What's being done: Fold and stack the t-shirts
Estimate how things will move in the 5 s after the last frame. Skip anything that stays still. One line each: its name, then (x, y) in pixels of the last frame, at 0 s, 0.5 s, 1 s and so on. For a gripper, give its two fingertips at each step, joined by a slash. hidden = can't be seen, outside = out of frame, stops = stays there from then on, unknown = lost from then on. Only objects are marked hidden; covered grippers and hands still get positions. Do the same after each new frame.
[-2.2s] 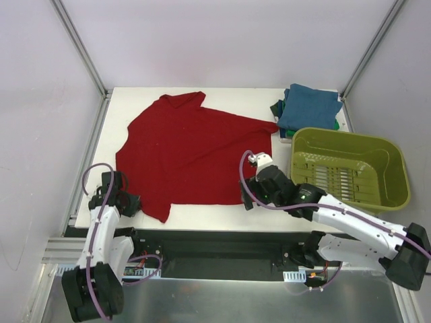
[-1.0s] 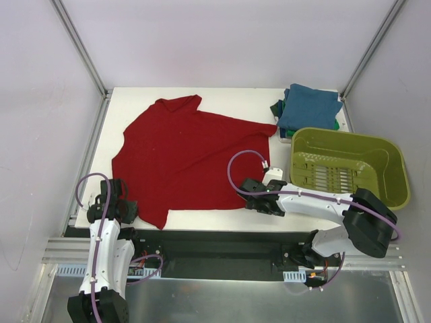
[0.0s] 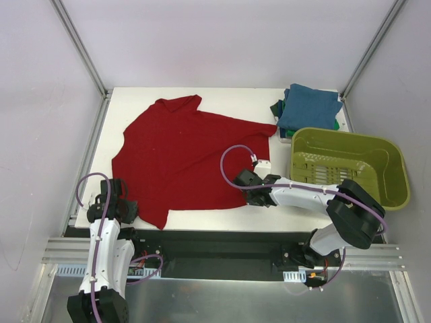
red t-shirt: (185, 160) (185, 159) (186, 154) (188, 147) (188, 145) (188, 144) (188, 144) (185, 156) (184, 173) (185, 176) (186, 176)
robot's left gripper: (136, 213)/(136, 213) (136, 204)/(136, 204) (138, 185)/(138, 185) (140, 160)/(140, 160) (143, 139)/(145, 135) (145, 142)/(158, 126) (143, 160)/(156, 144) (140, 174)/(153, 156) (127, 201)/(139, 181) (126, 208)/(139, 189) (127, 196)/(142, 179)
robot's right gripper: (255, 199)/(255, 199) (256, 197)/(256, 197) (256, 180)/(256, 180) (261, 168)/(261, 168) (259, 151)/(261, 151) (238, 156)/(260, 153) (230, 167)/(251, 165) (231, 181)/(252, 178) (234, 213)/(256, 209) (241, 214)/(264, 211) (243, 214)/(265, 209)

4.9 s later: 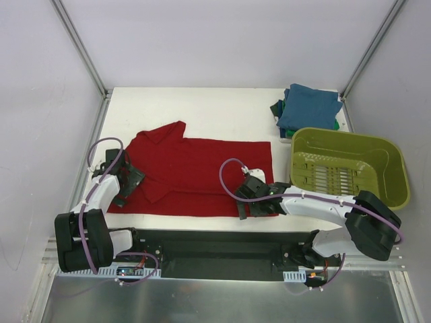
robot's left gripper: (126, 201)/(140, 183) (129, 190)/(142, 171) (135, 195)/(149, 176) (138, 195)/(151, 177) (145, 197)/(157, 178) (147, 165)/(158, 148) (152, 160)/(166, 144) (148, 189)/(162, 173) (150, 181)/(165, 165) (153, 177)/(167, 161) (160, 167)/(175, 152)
robot's right gripper: (243, 214)/(265, 210) (235, 206)/(257, 201) (235, 197)/(257, 195) (234, 175)/(255, 174) (242, 180)/(264, 178) (246, 180)/(268, 178) (246, 180)/(269, 178) (246, 181)/(268, 179) (245, 182)/(268, 180) (233, 187)/(256, 179) (236, 187)/(258, 180)

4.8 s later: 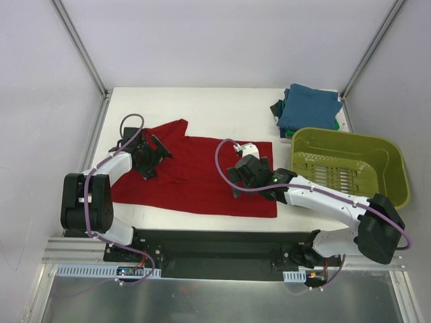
red t-shirt: (189, 172) (189, 172) (189, 172) (189, 172) (189, 172) (189, 172) (188, 173) (188, 173) (184, 176) (180, 180) (178, 181)
robot's left gripper: (159, 172)/(173, 157) (167, 154)/(181, 140) (156, 142)/(173, 130) (153, 174)/(170, 161) (150, 171)/(167, 159) (145, 149)/(162, 135) (139, 155)/(155, 140) (138, 179)/(153, 163) (126, 197)/(138, 178) (123, 188)/(135, 169) (131, 147)/(141, 133)
robot's right gripper: (235, 187)/(257, 180) (238, 187)/(261, 180) (239, 187)/(262, 180) (234, 195)/(256, 187) (225, 206)/(245, 198) (223, 204)/(243, 196) (227, 208)/(248, 201) (230, 211)/(251, 205) (229, 213)/(250, 207) (233, 214)/(254, 207) (242, 170)/(265, 168)

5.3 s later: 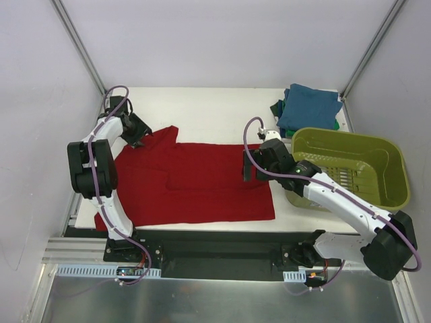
red t-shirt: (178, 181) (178, 181) (178, 181) (178, 181) (178, 182) (178, 183) (178, 183) (178, 183) (178, 183) (184, 187) (186, 191)
robot's left gripper: (144, 144)/(151, 136) (147, 147)/(153, 141) (149, 146)/(153, 143) (151, 145)/(151, 145) (143, 137)/(143, 137) (142, 144)/(142, 144) (142, 143)/(142, 143) (141, 143)/(141, 143) (143, 146)/(143, 146) (132, 156)/(132, 156) (121, 170)/(121, 170)
robot's right gripper: (242, 172)/(265, 170) (243, 174)/(266, 172) (242, 175)/(264, 173) (243, 175)/(265, 173) (240, 152)/(263, 152) (250, 129)/(270, 135) (252, 138)/(268, 143) (258, 142)/(263, 144) (260, 144)/(260, 144) (259, 149)/(259, 149) (265, 153)/(265, 153)

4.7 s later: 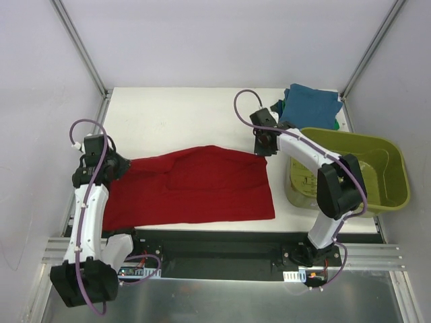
red t-shirt: (186, 189) (186, 192) (187, 195) (187, 195) (187, 192) (189, 188) (204, 172) (202, 169) stops
robot's left gripper: (127, 165)/(127, 165) (119, 176)/(119, 176) (118, 194)/(118, 194) (114, 210)/(125, 186) (140, 203)/(151, 183) (145, 189)/(157, 170) (184, 130)/(196, 115) (194, 118)/(205, 105) (174, 97)/(190, 84) (156, 193)/(174, 180) (163, 215)/(179, 203)
robot's right gripper: (262, 154)/(262, 154) (266, 155)/(266, 155) (268, 160)/(268, 160) (259, 168)/(281, 168) (227, 172)/(249, 166) (224, 185)/(244, 181) (206, 219)/(225, 210) (198, 227)/(215, 216) (199, 204)/(218, 192) (204, 208)/(217, 202) (209, 202)/(209, 202)

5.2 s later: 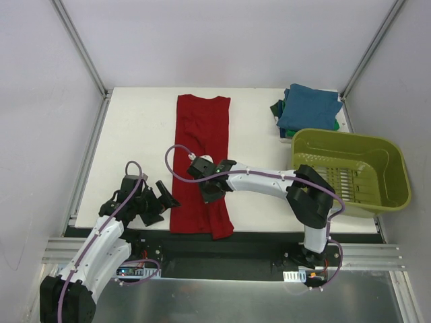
robot's left gripper: (164, 217)/(180, 204) (166, 219)/(181, 205) (169, 221)/(181, 209) (174, 222)/(176, 221) (174, 222)/(174, 222) (174, 222)/(174, 222) (173, 222)/(173, 222) (167, 223)/(171, 220) (160, 219)/(177, 204) stops
robot's right gripper: (208, 201)/(208, 201) (190, 196)/(201, 193) (195, 216)/(210, 209) (206, 232)/(216, 227) (203, 232)/(204, 232) (188, 233)/(198, 227) (205, 230)/(213, 225) (206, 230)/(214, 226) (224, 224)/(234, 221) (221, 224)/(229, 221) (220, 225)/(220, 225)

